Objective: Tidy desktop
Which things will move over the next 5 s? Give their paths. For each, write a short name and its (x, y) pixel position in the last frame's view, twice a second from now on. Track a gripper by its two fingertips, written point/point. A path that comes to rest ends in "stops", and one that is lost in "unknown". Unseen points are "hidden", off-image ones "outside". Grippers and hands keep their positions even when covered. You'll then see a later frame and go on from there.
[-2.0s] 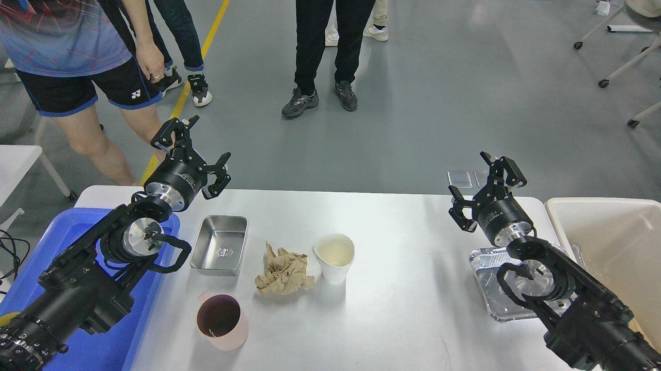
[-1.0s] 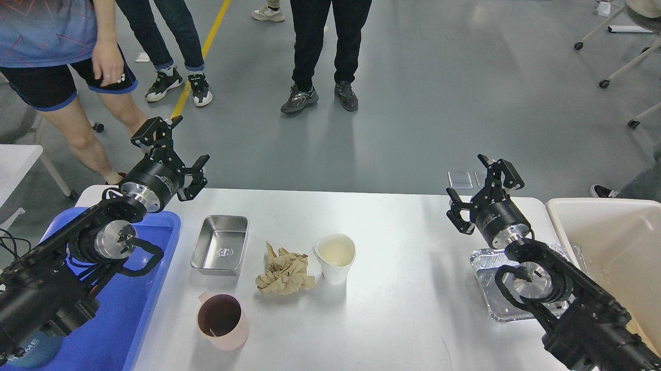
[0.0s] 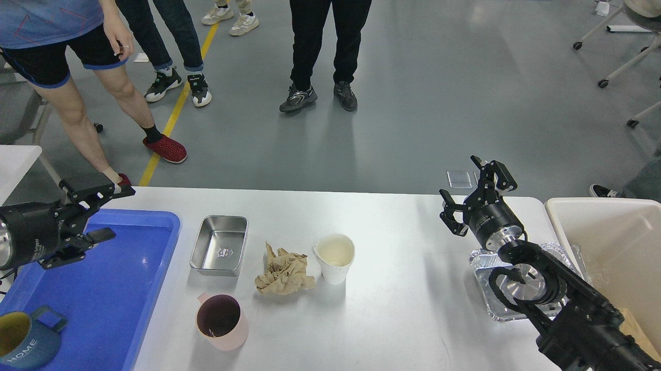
pink mug: (222, 321) (222, 321) (222, 321) (222, 321) (222, 321) (222, 321) (222, 321) (222, 321) (222, 321) (213, 310) (202, 286)
robot's left gripper: (131, 194)/(112, 232) (111, 217)/(81, 250) (67, 248)/(24, 274) (45, 251)/outside (70, 245)/(26, 267) (176, 268)/(140, 280) (204, 300)/(170, 308) (225, 309)/(197, 317) (215, 316)/(206, 319) (187, 324)/(187, 324) (185, 291)/(184, 291)

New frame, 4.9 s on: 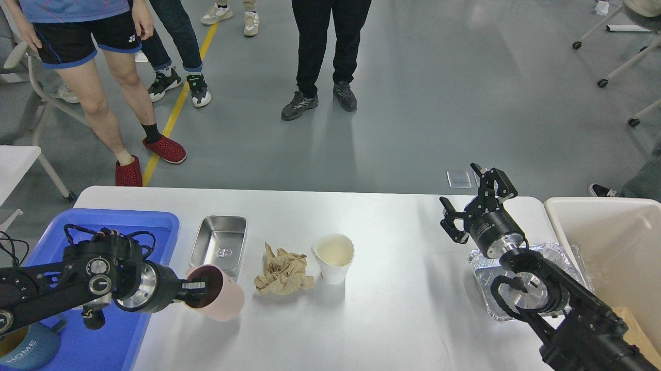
pink mug: (215, 293) (151, 259) (119, 222) (93, 184) (77, 219) (82, 273) (82, 308) (88, 324) stops
robot's left gripper: (195, 295)/(195, 295) (120, 273)/(119, 273) (93, 198)/(93, 198) (75, 180)/(74, 180) (4, 240)/(3, 241) (48, 283)/(46, 284) (59, 320)/(56, 321) (62, 330)/(55, 333) (72, 322)/(41, 337) (101, 240)/(58, 262) (110, 149)/(65, 162)

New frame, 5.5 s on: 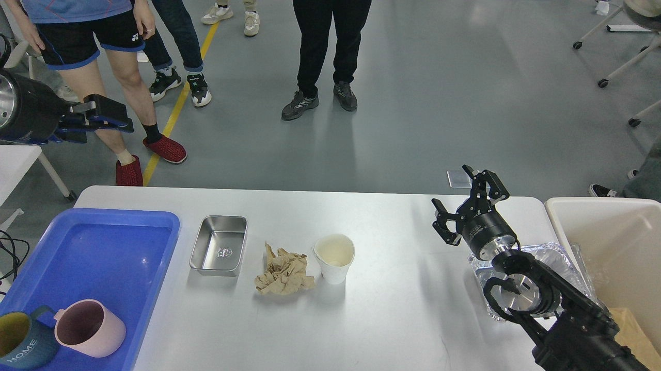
small stainless steel tray: (220, 245) (220, 245) (220, 245) (220, 245) (220, 245) (223, 245) (228, 234) (222, 206) (217, 177) (188, 152) (152, 138)
robot's left gripper: (129, 128)/(90, 137) (131, 144)/(94, 154) (162, 202)/(128, 212) (201, 244)/(171, 255) (209, 250)/(180, 262) (209, 254)/(197, 260) (210, 260)/(208, 260) (211, 248)/(211, 248) (193, 195)/(192, 195) (158, 139)/(157, 139) (131, 148)/(130, 148)

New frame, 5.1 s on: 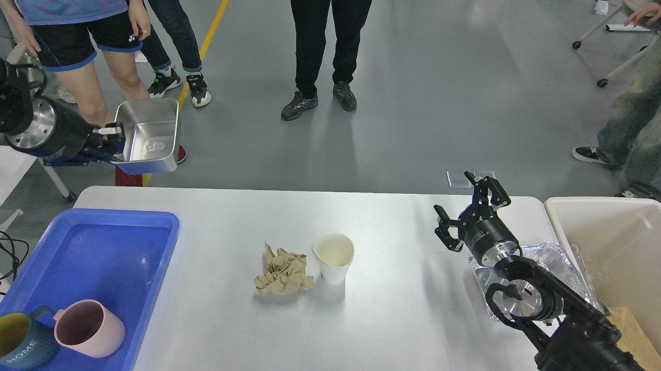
small stainless steel tray: (147, 136) (97, 209) (97, 241) (105, 261) stops
robot's left gripper: (118, 159)/(116, 160) (77, 235)/(76, 236) (79, 269)/(76, 271) (81, 269)/(69, 279) (99, 216)/(71, 242) (145, 146)/(116, 169) (229, 101)/(205, 126) (233, 114)/(239, 155) (195, 145)/(222, 179) (165, 153)/(202, 179) (170, 161)/(206, 186)
robot's right gripper: (464, 170)/(437, 200) (463, 171)/(436, 201) (463, 172)/(436, 202) (463, 172)/(436, 202) (463, 171)/(436, 202) (462, 170)/(435, 201) (464, 170)/(436, 200) (463, 171)/(436, 202) (463, 172)/(435, 203) (465, 172)/(438, 202) (491, 165)/(465, 197)

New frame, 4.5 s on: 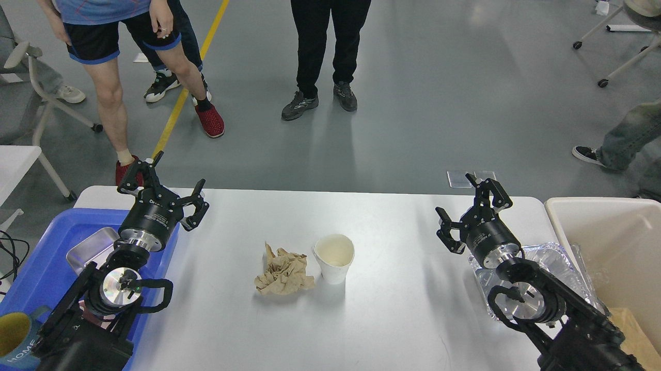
aluminium foil tray: (530, 281) (530, 281) (530, 281) (530, 281) (530, 281) (530, 281) (530, 281) (522, 279) (502, 270) (487, 246) (475, 217)
robot's left gripper: (166, 154)/(202, 179) (168, 160)/(205, 185) (175, 160)/(212, 184) (177, 161)/(214, 184) (177, 162)/(214, 186) (177, 165)/(213, 188) (182, 167)/(217, 191) (182, 167)/(217, 191) (181, 167)/(217, 191) (180, 167)/(215, 192) (190, 174)/(222, 200)
robot's right gripper: (466, 172)/(439, 202) (494, 167)/(470, 200) (575, 180)/(577, 221) outside (652, 212)/outside (605, 268)/(642, 294) (568, 274)/(601, 296) (540, 275)/(562, 291) (532, 279)/(539, 283) (528, 284)/(528, 284) (498, 244)/(498, 244)

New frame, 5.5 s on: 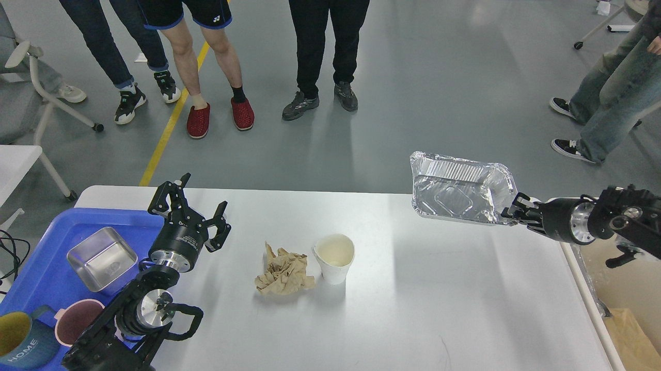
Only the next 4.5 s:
aluminium foil tray: (464, 190) (439, 175) (416, 162) (388, 168) (388, 168) (390, 174) (391, 177) stops
robot's left gripper: (191, 175)/(224, 201) (191, 175)/(223, 200) (192, 176)/(224, 201) (192, 175)/(224, 201) (233, 186)/(255, 217) (230, 212)/(221, 246) (184, 206)/(157, 233) (151, 197)/(120, 223) (247, 202)/(214, 219) (316, 229)/(281, 239)
robot's right gripper: (502, 212)/(502, 212) (480, 190)/(480, 190) (451, 179)/(451, 179) (433, 178)/(433, 178) (432, 178)/(432, 178) (433, 184)/(433, 184) (434, 188)/(434, 188) (434, 189)/(434, 189) stops

